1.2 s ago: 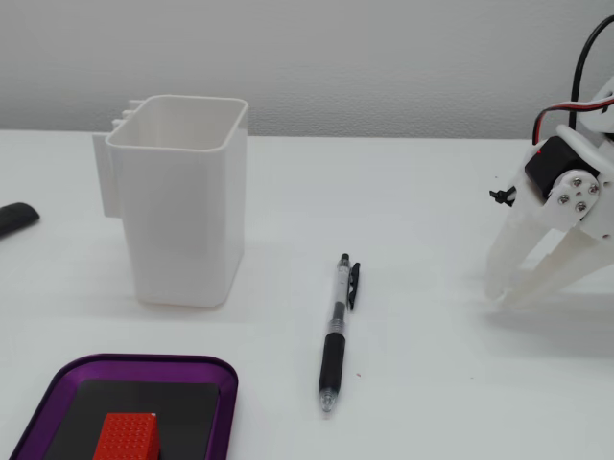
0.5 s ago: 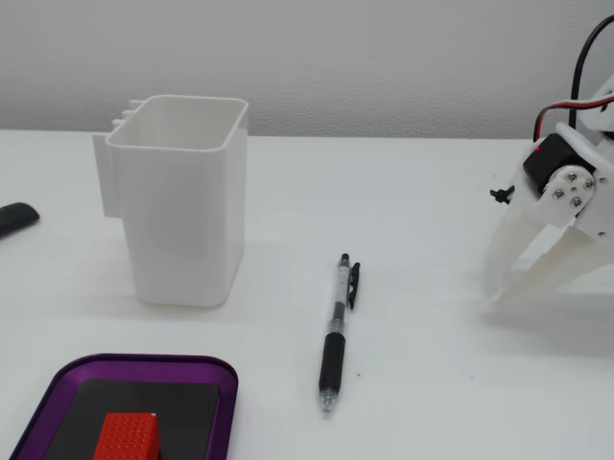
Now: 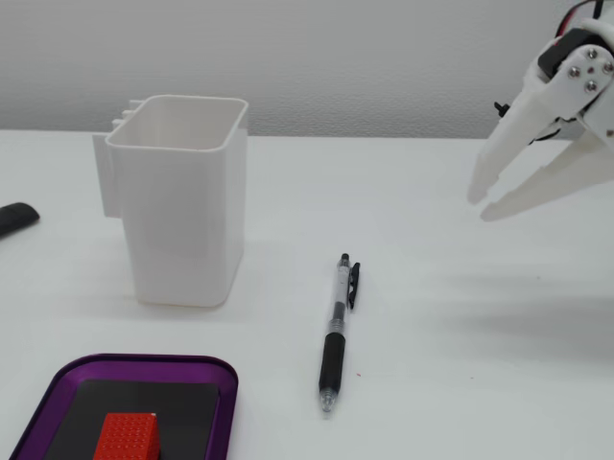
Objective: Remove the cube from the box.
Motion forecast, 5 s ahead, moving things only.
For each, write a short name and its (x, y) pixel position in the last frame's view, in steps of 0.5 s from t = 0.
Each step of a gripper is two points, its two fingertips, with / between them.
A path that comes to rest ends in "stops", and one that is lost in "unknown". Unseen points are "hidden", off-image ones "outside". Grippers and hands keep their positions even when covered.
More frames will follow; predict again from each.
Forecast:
red block: (126, 449) (126, 449) (126, 449) (126, 449) (126, 449) (125, 449) (124, 449) (128, 451) (133, 448) (180, 354) (236, 238)
white robot gripper: (473, 201)/(485, 218) (350, 229)/(408, 242) (142, 299)/(264, 327) (54, 413)/(194, 441) (53, 456)/(193, 458) (67, 444)/(181, 452) (84, 423)/(166, 442) (97, 436)/(171, 455) (105, 445)/(171, 458) (149, 349)/(217, 365) (201, 228)/(274, 245)

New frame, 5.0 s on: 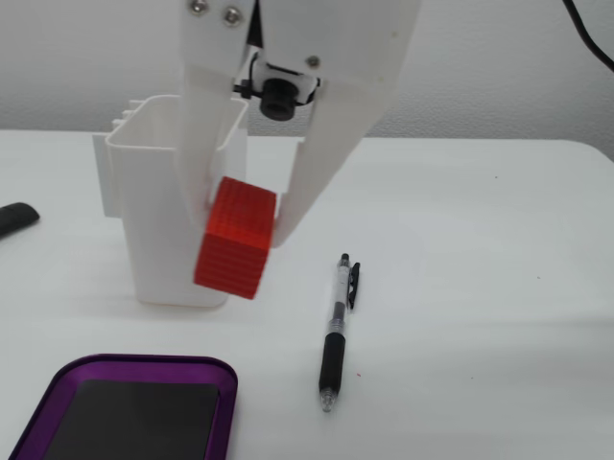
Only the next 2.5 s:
red block: (236, 238) (431, 295) (470, 386) (454, 401) stops
white robot gripper: (201, 228)/(274, 245) (386, 285)/(458, 282) (427, 374)/(491, 369) (402, 368)/(487, 372) (431, 186)/(497, 243) (455, 41)/(505, 140)

